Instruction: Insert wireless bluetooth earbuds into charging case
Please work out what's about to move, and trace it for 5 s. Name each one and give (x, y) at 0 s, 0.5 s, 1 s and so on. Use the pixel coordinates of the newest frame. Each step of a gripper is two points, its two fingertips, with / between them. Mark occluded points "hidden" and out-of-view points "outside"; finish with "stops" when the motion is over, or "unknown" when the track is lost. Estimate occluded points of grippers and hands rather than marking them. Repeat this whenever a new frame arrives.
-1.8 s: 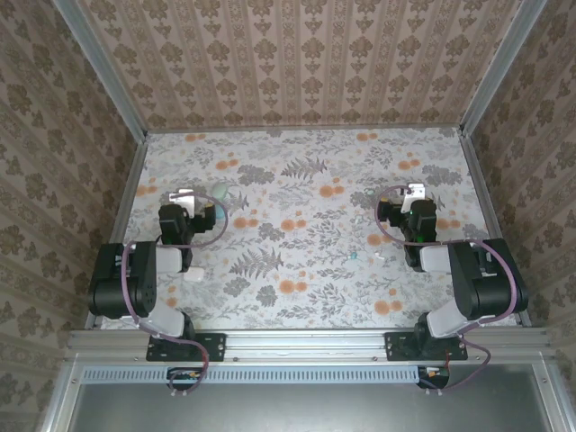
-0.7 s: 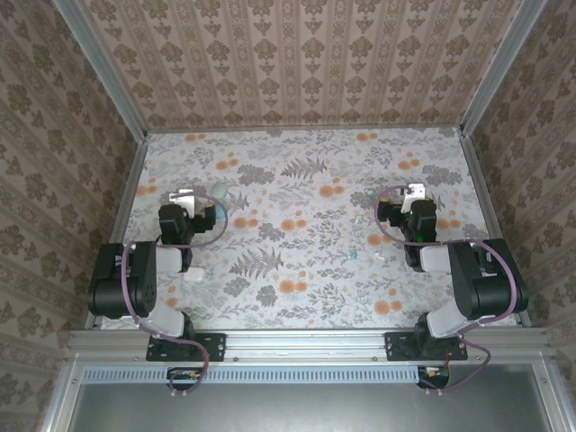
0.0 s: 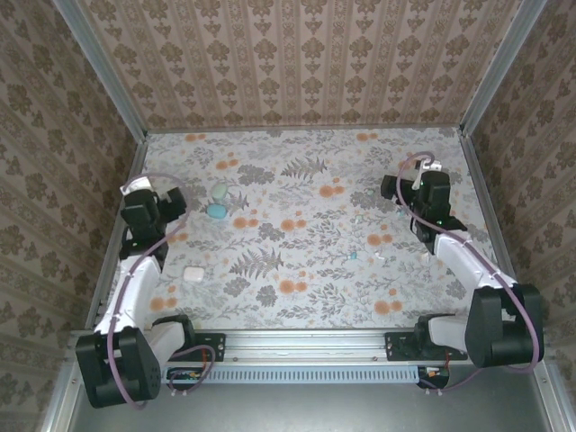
white earbud charging case: (193, 274) (193, 274) (193, 274) (193, 274) (201, 276) (211, 283) (212, 286) (212, 286) (213, 286) (243, 269) (272, 252)
robot's left gripper: (138, 206)/(170, 191) (133, 265)/(156, 238) (165, 273)/(183, 251) (181, 268)/(199, 252) (189, 269)/(207, 257) (207, 271)/(224, 261) (196, 279)/(215, 266) (196, 293)/(217, 280) (206, 288)/(219, 280) (242, 255)/(255, 249) (277, 243)/(291, 238)
robot's right gripper: (390, 177)/(421, 182) (361, 196)/(383, 205) (338, 198)/(360, 204) (325, 206)/(347, 211) (324, 206)/(346, 211) (305, 223)/(327, 224) (267, 268)/(287, 254) (274, 255)/(298, 242) (284, 252)/(310, 239) (320, 234)/(349, 229) (338, 236)/(366, 234)

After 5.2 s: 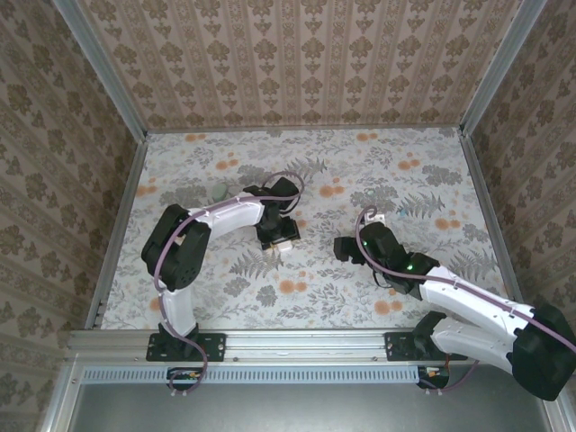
white earbud charging case: (284, 245) (284, 245) hidden hidden hidden hidden (273, 220) stops
robot's left gripper: (275, 245)/(293, 239) (229, 228)/(249, 214) (187, 236)/(205, 219) (186, 237)/(204, 221) (188, 236)/(206, 220) (196, 218)/(212, 205) (214, 200)/(229, 194) (250, 206)/(262, 207) (271, 217)/(278, 220) (276, 217)/(282, 219) (276, 219)/(281, 221)
robot's right gripper: (339, 239)/(367, 238) (310, 239)/(334, 235) (275, 243)/(297, 233) (274, 250)/(292, 240) (279, 249)/(290, 241) (275, 235)/(279, 219) (275, 229)/(279, 213) stops

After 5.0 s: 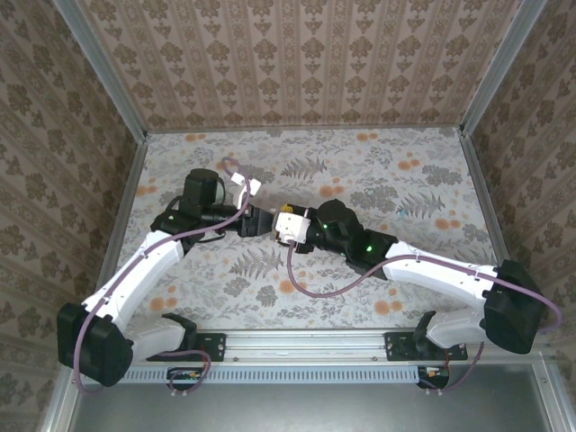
white earbud charging case: (274, 219) (273, 219) (273, 220) (273, 219) (276, 210) (280, 199) (284, 190) (285, 188) (286, 186) (285, 183) (281, 179)
robot's left gripper: (276, 219)/(281, 221) (275, 222)/(281, 224) (274, 222)/(279, 224) (277, 223)/(281, 224) (277, 215)/(280, 217) (275, 190)/(278, 196) (286, 187)/(288, 192) (287, 185)/(290, 191) (290, 187)/(292, 193) (287, 184)/(290, 189) (282, 180)/(285, 185)
robot's right gripper: (276, 227)/(281, 210) (276, 228)/(280, 211) (276, 228)/(281, 211) (276, 228)/(281, 211) (282, 224)/(294, 198) (312, 188)/(322, 178) (295, 187)/(303, 180) (292, 190)/(301, 185) (293, 176)/(302, 171) (332, 163)/(346, 162) (418, 226)/(432, 238)

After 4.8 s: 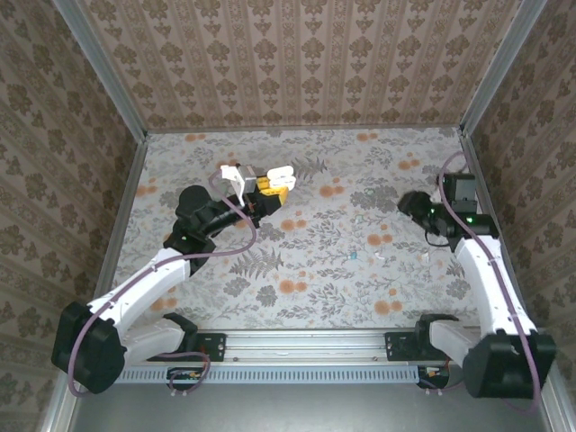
robot's right gripper: (401, 201)/(415, 210) (426, 238)/(439, 250) (420, 244)/(434, 255) (416, 248)/(430, 258) (419, 247)/(434, 256) (417, 247)/(431, 252) (415, 251)/(427, 256) (416, 254)/(428, 258) (417, 253)/(427, 257) (418, 254)/(426, 256) (415, 248)/(423, 251)

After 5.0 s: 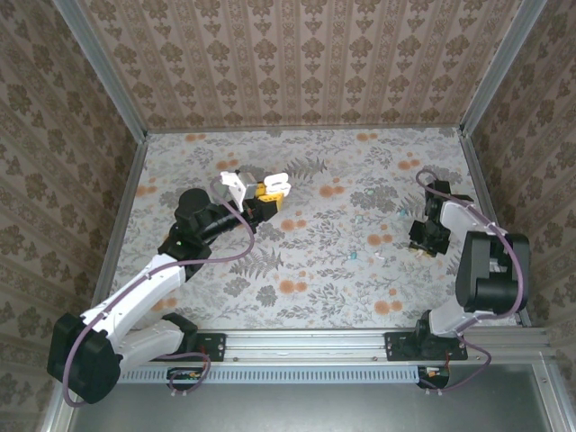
white earbud charging case: (276, 185) (296, 193) (309, 188) (307, 187) (306, 185) (306, 183) stops
white earbud: (420, 254) hidden hidden hidden (309, 184) (306, 185) (302, 186) (301, 187) stops
robot's left gripper: (278, 187)/(282, 193) (297, 195)/(300, 200) (309, 189)/(312, 195) (309, 188)/(313, 193) (308, 186)/(312, 192) (308, 185)/(311, 191) (307, 184)/(311, 190) (308, 185)/(312, 190) (308, 184)/(312, 190) (307, 183)/(311, 189) (303, 183)/(307, 189)
robot's right gripper: (415, 248)/(422, 251) (368, 196)/(377, 196) (324, 177)/(332, 175) (317, 171)/(325, 169) (314, 173)/(322, 171) (310, 176)/(318, 173) (306, 180)/(316, 176) (303, 182)/(316, 177) (303, 181)/(318, 177) (328, 170)/(345, 170) (387, 226)/(403, 233)

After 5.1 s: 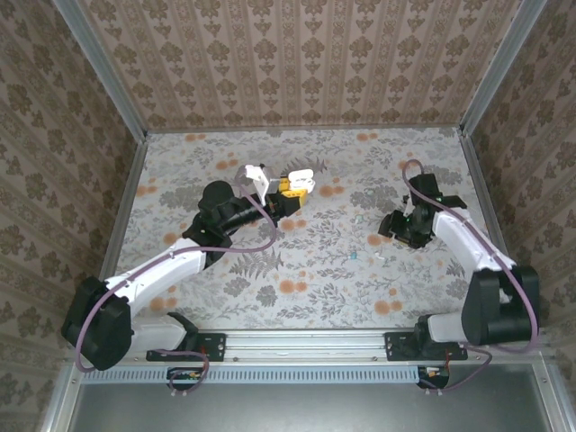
white earbud: (379, 257) (379, 257) (379, 257) (379, 257) (379, 257) (378, 253) (377, 249) (374, 238) hidden hidden hidden
robot's right gripper: (382, 232)/(398, 239) (369, 241)/(385, 247) (365, 249)/(381, 255) (366, 253)/(383, 258) (369, 250)/(385, 251) (371, 253)/(383, 252) (373, 253)/(382, 253) (369, 231)/(378, 231) (341, 183)/(348, 185) (317, 171)/(323, 174) (307, 167)/(315, 169)

